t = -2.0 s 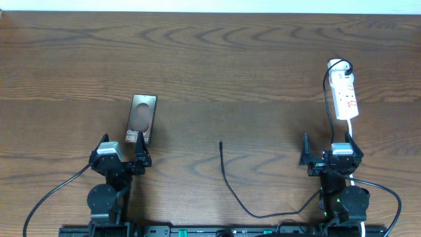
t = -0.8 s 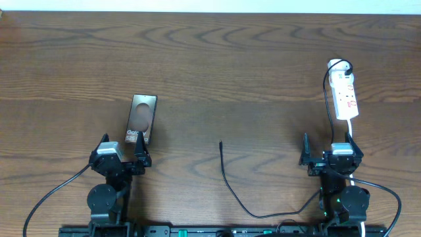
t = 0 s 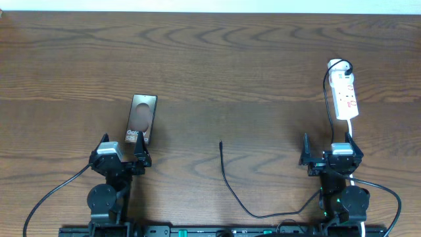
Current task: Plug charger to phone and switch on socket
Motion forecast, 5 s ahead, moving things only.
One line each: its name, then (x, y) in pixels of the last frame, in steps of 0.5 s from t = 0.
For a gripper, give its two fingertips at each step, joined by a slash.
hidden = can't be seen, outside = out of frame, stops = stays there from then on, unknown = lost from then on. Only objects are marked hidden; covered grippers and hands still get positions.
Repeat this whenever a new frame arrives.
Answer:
robot's left gripper: (111, 136)/(142, 134) (111, 136)/(142, 134) (111, 136)/(142, 134) (111, 136)/(142, 134) (111, 136)/(142, 134) (111, 136)/(142, 134) (111, 136)/(142, 134) (111, 136)/(142, 134) (110, 130)/(142, 130) (101, 69)/(137, 70) (122, 82)/(150, 82)

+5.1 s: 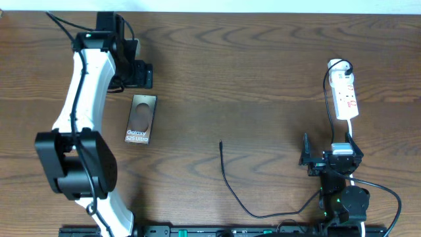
robot's left gripper: (124, 84)/(151, 84) (123, 85)/(154, 85) (127, 108)/(157, 107) (130, 118)/(159, 117) (127, 111)/(156, 111) (128, 116)/(157, 117) (129, 117)/(157, 118) (128, 114)/(156, 117) (128, 118)/(156, 120) stops

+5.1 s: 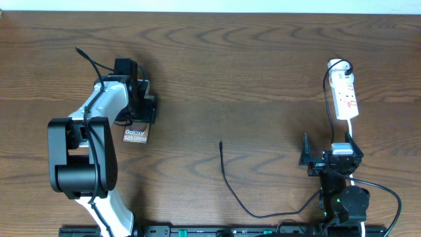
Galaxy smartphone: (139, 119) (139, 119) (139, 119) (141, 115) (145, 104) (150, 93) (155, 87) (161, 84) (166, 82) stops
robot's left gripper: (131, 118)/(152, 119) (132, 118)/(152, 119) (132, 117)/(152, 119) (132, 117)/(152, 119) (130, 112)/(150, 113) (132, 91)/(154, 87) (168, 93)/(176, 73) (167, 92)/(163, 65) stops
robot's right gripper: (306, 135)/(344, 133) (306, 135)/(344, 133) (306, 135)/(344, 133) (306, 135)/(344, 133) (306, 135)/(344, 133) (306, 135)/(344, 133) (306, 135)/(344, 133) (306, 135)/(344, 133) (306, 135)/(344, 133) (306, 135)/(344, 133) (294, 138)/(330, 131)

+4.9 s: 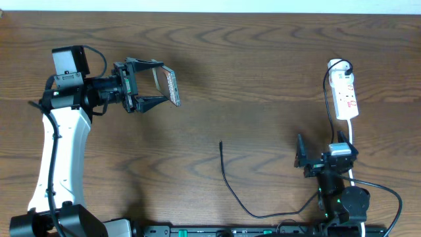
Galaxy smartphone: (166, 82) (166, 86) (167, 93) (163, 95) (168, 96) (175, 98) (176, 98) (177, 99) (178, 100) (181, 98) (197, 85)
robot's left gripper: (167, 92)/(163, 65) (166, 92)/(162, 65) (163, 103)/(166, 79) (151, 104)/(154, 80) (165, 106)/(167, 82) (171, 107)/(172, 83) (172, 108)/(174, 84) (172, 108)/(174, 84) (172, 109)/(174, 83) (172, 111)/(175, 80) (179, 110)/(184, 79)
robot's right gripper: (299, 136)/(336, 132) (287, 112)/(321, 101) (245, 62)/(253, 57) (196, 89)/(205, 88) (170, 101)/(184, 97) (174, 98)/(182, 96) (174, 98)/(180, 97) (175, 98)/(178, 98) (176, 99)/(176, 99) (176, 99)/(176, 99) (198, 82)/(198, 82)

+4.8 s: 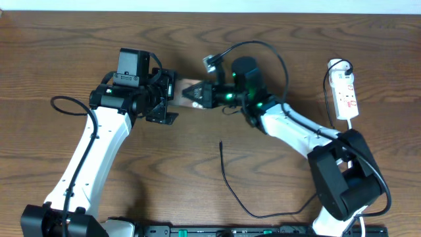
Galaxy smartphone: (187, 93) (216, 68) (198, 59) (188, 60) (179, 62) (174, 65) (173, 66) (172, 65) (150, 62) (122, 57) (120, 72)
robot's left gripper: (177, 110)/(181, 79) (168, 100)/(175, 70) (153, 65)/(160, 38) (165, 65)/(167, 42) (172, 65)/(173, 42) (172, 59)/(172, 47) (170, 55)/(170, 49) (169, 53)/(169, 52) (166, 52)/(166, 51) (118, 41)/(118, 41) (125, 57)/(125, 57)
robot's right gripper: (186, 91)/(187, 91) (220, 67)/(220, 67) (202, 57)/(202, 58) (191, 57)/(191, 57) (176, 65)/(176, 65) (175, 66)/(175, 66) (176, 67)/(176, 67) (176, 67)/(176, 67) (178, 52)/(179, 79) (208, 44)/(212, 62) (211, 86)/(228, 96)

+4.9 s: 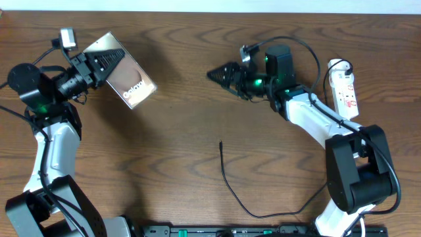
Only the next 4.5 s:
robot's left gripper: (123, 54)/(123, 54) (128, 62)/(128, 62) stops
robot's right gripper: (209, 77)/(222, 87) (211, 115)/(238, 118) (202, 140)/(232, 138) (203, 150)/(232, 148) (214, 156)/(233, 157) (215, 158)/(232, 159) (216, 158)/(232, 159) (219, 158)/(228, 158) (219, 153)/(227, 154) (223, 153)/(223, 153)

